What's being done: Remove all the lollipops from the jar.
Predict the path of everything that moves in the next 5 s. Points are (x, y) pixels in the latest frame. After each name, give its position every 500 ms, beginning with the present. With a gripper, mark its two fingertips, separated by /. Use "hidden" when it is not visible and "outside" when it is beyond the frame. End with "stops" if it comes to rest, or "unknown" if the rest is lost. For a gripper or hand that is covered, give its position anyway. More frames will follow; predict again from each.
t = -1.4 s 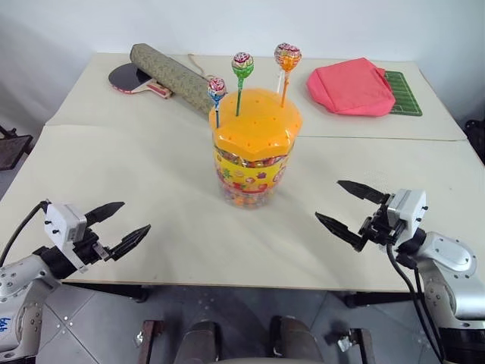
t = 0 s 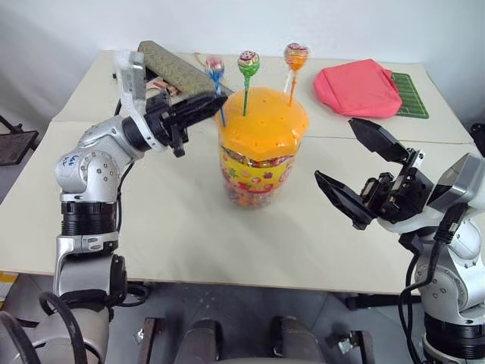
blue lollipop: (217, 86) (149, 163) (142, 197) (137, 197) (141, 196) (138, 197) (139, 197) (139, 196) (138, 196) (138, 196) hidden
green lollipop: (248, 77) (246, 78) (246, 77) (247, 77) (254, 75) (223, 34) (179, 118) (169, 198) (174, 200) (170, 196) (167, 198)
orange lollipop: (296, 70) (298, 71) (293, 70) (294, 69) (300, 69) (297, 70) (301, 70) (303, 70) (301, 69) (317, 92) (359, 149)
left gripper: (223, 93)/(228, 97) (154, 168)/(156, 170) (121, 180)/(136, 190) (197, 97)/(208, 129) (241, 89)/(246, 111) (223, 51)/(227, 59) (180, 130)/(183, 132) (158, 188)/(168, 194) (158, 142)/(170, 165) (162, 121)/(171, 155) (172, 141)/(177, 181)
right gripper: (349, 120)/(314, 172) (308, 158)/(295, 207) (314, 157)/(303, 209) (338, 137)/(315, 187) (343, 128)/(316, 178) (332, 124)/(306, 178) (309, 151)/(297, 205) (308, 152)/(296, 199) (307, 106)/(285, 139) (317, 107)/(296, 127) (360, 161)/(348, 173)

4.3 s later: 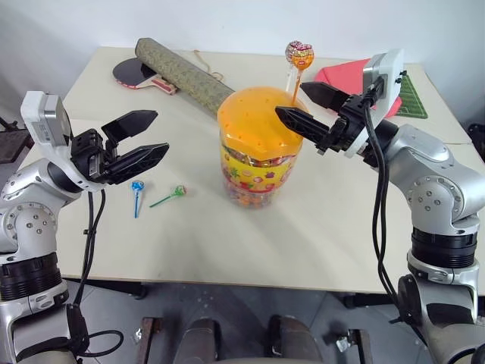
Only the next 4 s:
blue lollipop: (138, 196) hidden hidden hidden (130, 199) (129, 200) (125, 202) (125, 202) hidden
green lollipop: (171, 195) (168, 197) (166, 199) stops
orange lollipop: (301, 69) (342, 126) (384, 183) (399, 209) (393, 211) stops
purple lollipop with white stick: (292, 61) (287, 60) (282, 60) (283, 60) (283, 60) (283, 59) (289, 39) (341, 74) (405, 204)
left gripper: (158, 113)/(169, 145) (168, 133)/(175, 171) (178, 153)/(180, 197) (174, 153)/(177, 198) (151, 125)/(160, 162) (133, 105)/(145, 132) (139, 107)/(152, 136) (160, 131)/(169, 167) (192, 181)/(193, 223)
right gripper: (300, 85)/(275, 108) (343, 140)/(327, 155) (385, 194)/(379, 201) (407, 187)/(395, 199) (363, 111)/(340, 137) (285, 69)/(269, 87) (286, 52)/(278, 59) (338, 85)/(335, 88) (411, 206)/(408, 209)

